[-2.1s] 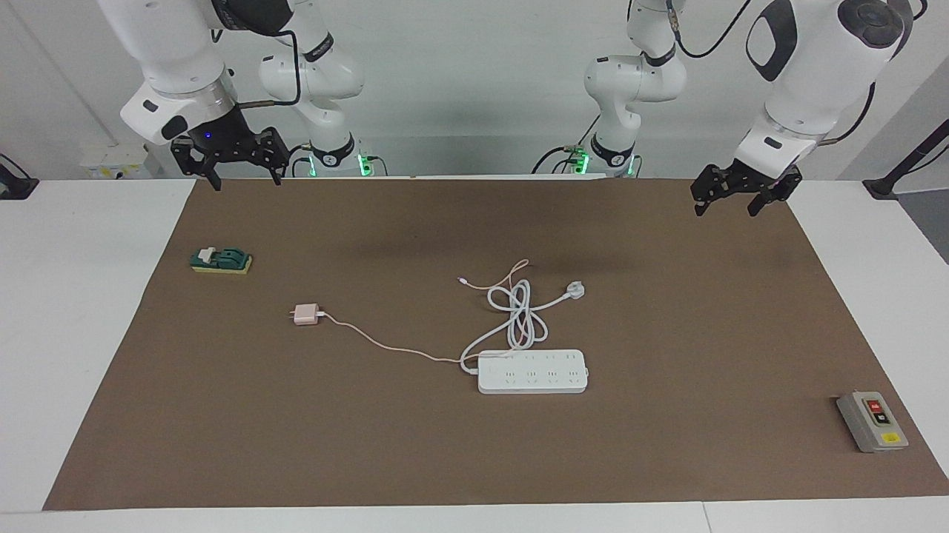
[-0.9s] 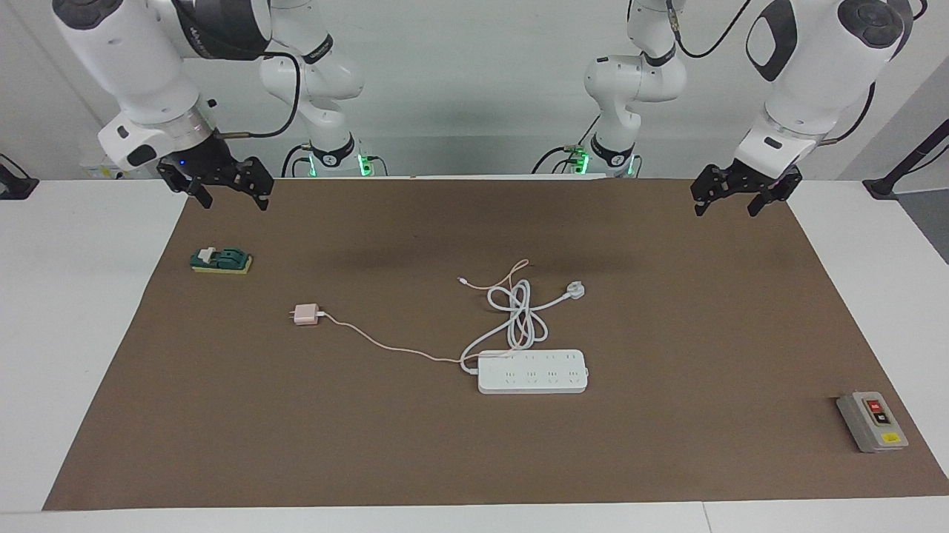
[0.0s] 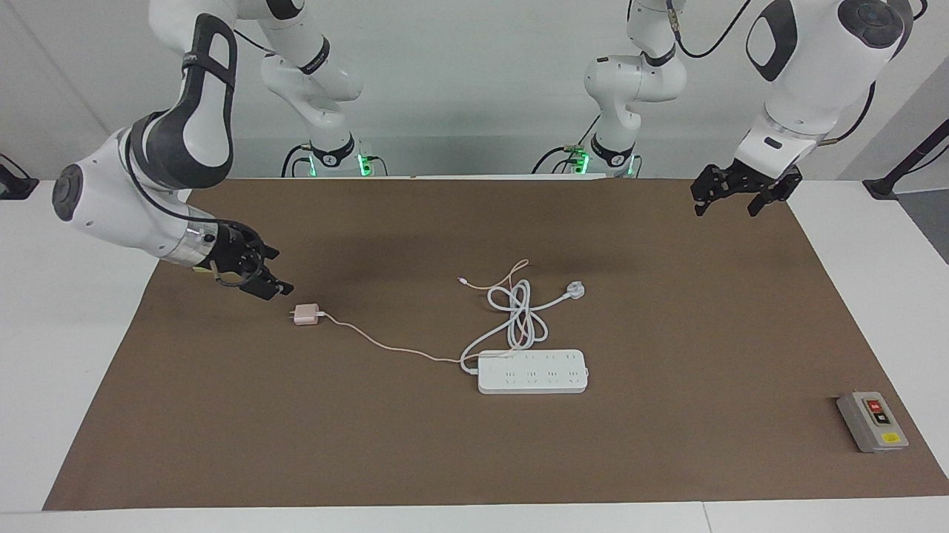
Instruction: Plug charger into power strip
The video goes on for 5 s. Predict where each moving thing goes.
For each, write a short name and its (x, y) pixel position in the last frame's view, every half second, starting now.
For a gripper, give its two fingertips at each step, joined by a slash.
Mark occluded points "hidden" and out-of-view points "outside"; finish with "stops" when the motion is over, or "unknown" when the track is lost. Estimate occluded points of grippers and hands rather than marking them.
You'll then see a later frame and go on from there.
pink charger with cable: (305, 314) (305, 314) (305, 314) (307, 315) (308, 316) (327, 310) (393, 288) (464, 273) (504, 267) (523, 264) (523, 265)
robot's left gripper: (702, 211)/(750, 211) (702, 211)/(750, 211) (702, 211)/(750, 211) (702, 211)/(750, 211) (677, 214)/(720, 220) (602, 253)/(620, 274) (562, 277)/(566, 295) (550, 277)/(548, 294) (535, 259)/(532, 275) (533, 251)/(529, 269) (524, 252)/(522, 274)
robot's right gripper: (281, 264)/(291, 299) (299, 291)/(300, 328) (310, 301)/(310, 336) (305, 302)/(306, 336) (308, 313)/(308, 330) (322, 307)/(323, 325) (407, 277)/(411, 297) (492, 262)/(497, 282) (517, 255)/(522, 274) stops

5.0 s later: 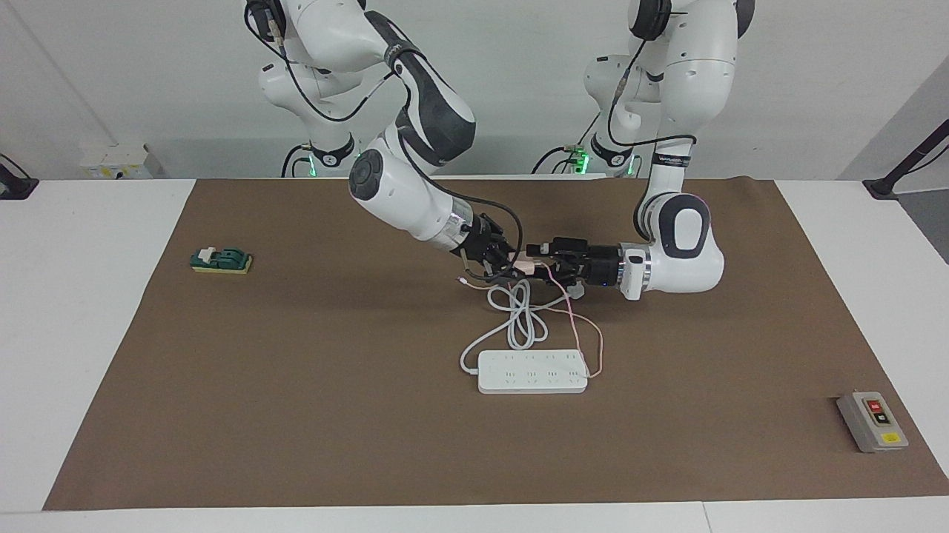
pink charger with cable: (523, 265) (523, 265) (524, 265) (525, 265) (525, 265) (527, 269) (591, 325) (598, 350) (588, 362) (584, 358) (578, 349)
robot's left gripper: (523, 253)/(521, 274) (521, 253)/(519, 274) (516, 254)/(516, 267) (516, 253)/(515, 261) (518, 255)/(517, 263) (556, 281)/(561, 291) (591, 318)/(600, 329) (597, 351)/(604, 364) (595, 360)/(598, 372) (588, 354)/(589, 365) (590, 348)/(591, 360)
robot's right gripper: (515, 257)/(520, 276) (515, 257)/(520, 276) (515, 257)/(520, 276) (515, 257)/(521, 276) (503, 255)/(508, 292) (414, 263)/(427, 298) (291, 246)/(334, 256) (225, 206)/(282, 200) stops

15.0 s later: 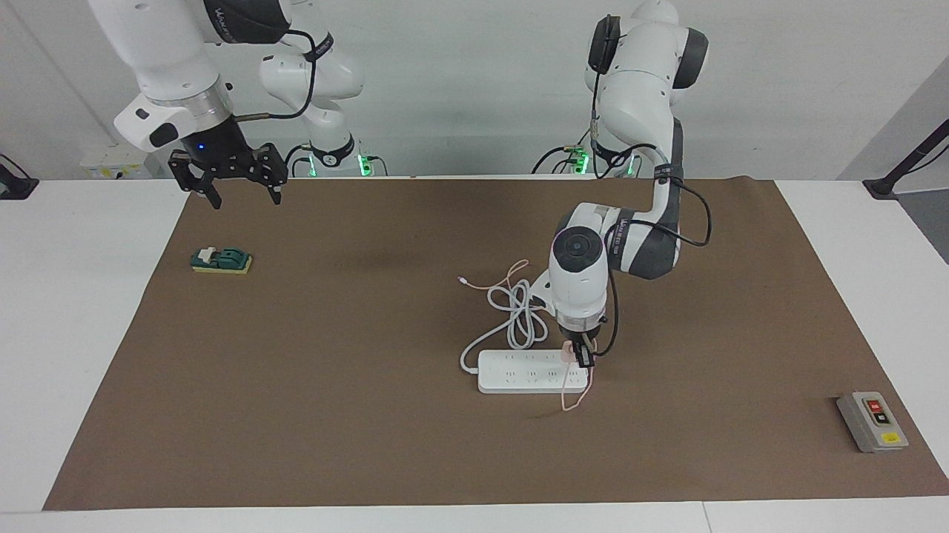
robot's left gripper: (579, 349)/(582, 360) (570, 343)/(579, 378) (584, 340)/(598, 378) (634, 276)/(673, 312) (692, 213)/(746, 235) (706, 196)/(762, 203) (713, 195)/(766, 200) (714, 194)/(767, 195) (707, 198)/(758, 196) (698, 196)/(748, 194) (689, 197)/(739, 195)

